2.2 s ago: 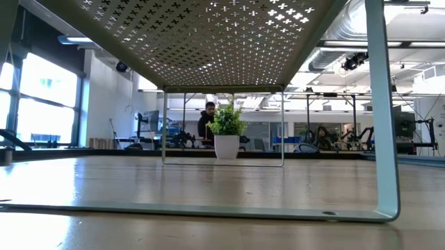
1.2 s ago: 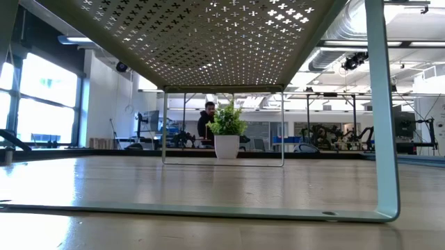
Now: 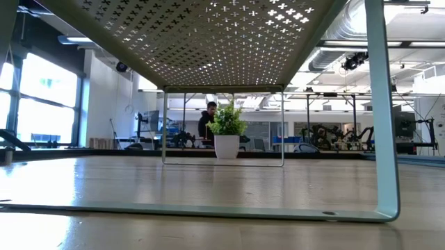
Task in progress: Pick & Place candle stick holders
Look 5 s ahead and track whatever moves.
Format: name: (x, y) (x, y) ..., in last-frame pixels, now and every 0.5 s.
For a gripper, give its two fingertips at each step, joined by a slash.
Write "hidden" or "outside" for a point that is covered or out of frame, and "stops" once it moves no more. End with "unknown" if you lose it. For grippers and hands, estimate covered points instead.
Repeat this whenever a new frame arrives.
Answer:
left gripper: (73, 15)/(87, 11) (97, 37)/(110, 32) (120, 51)/(131, 46) (140, 63)/(150, 58) (152, 69)/(162, 65) (163, 75)/(173, 72) (171, 79)/(180, 76) (173, 79)/(182, 76) (174, 78)/(186, 76) (173, 77)/(191, 75) (171, 76)/(196, 73)

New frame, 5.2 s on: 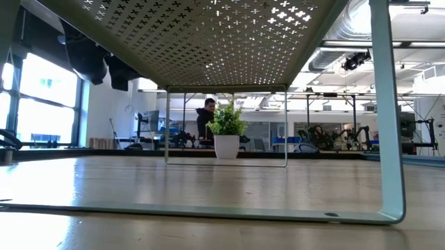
left gripper: (170, 75)/(198, 73) (176, 69)/(206, 67) (183, 59)/(213, 58) outside outside outside outside outside outside outside outside

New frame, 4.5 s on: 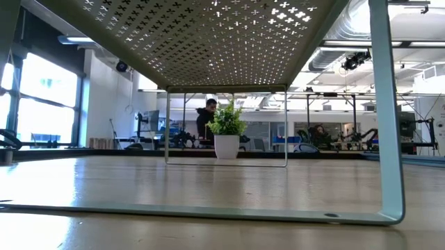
left gripper: outside outside outside outside outside (70, 28)/(75, 10) (83, 59)/(78, 28) (104, 102)/(97, 61) (111, 93)/(96, 66) (112, 88)/(93, 73) (104, 81)/(90, 67)

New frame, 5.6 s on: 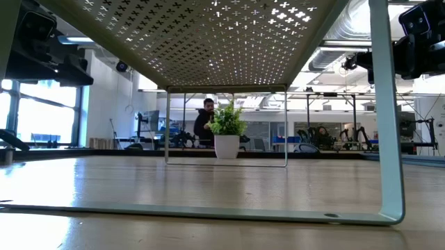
left gripper: (93, 81)/(88, 63) (86, 79)/(88, 61) (86, 69)/(89, 46) (89, 49)/(90, 41) (90, 52)/(89, 41) (92, 60)/(90, 47) (92, 66)/(90, 50) stops

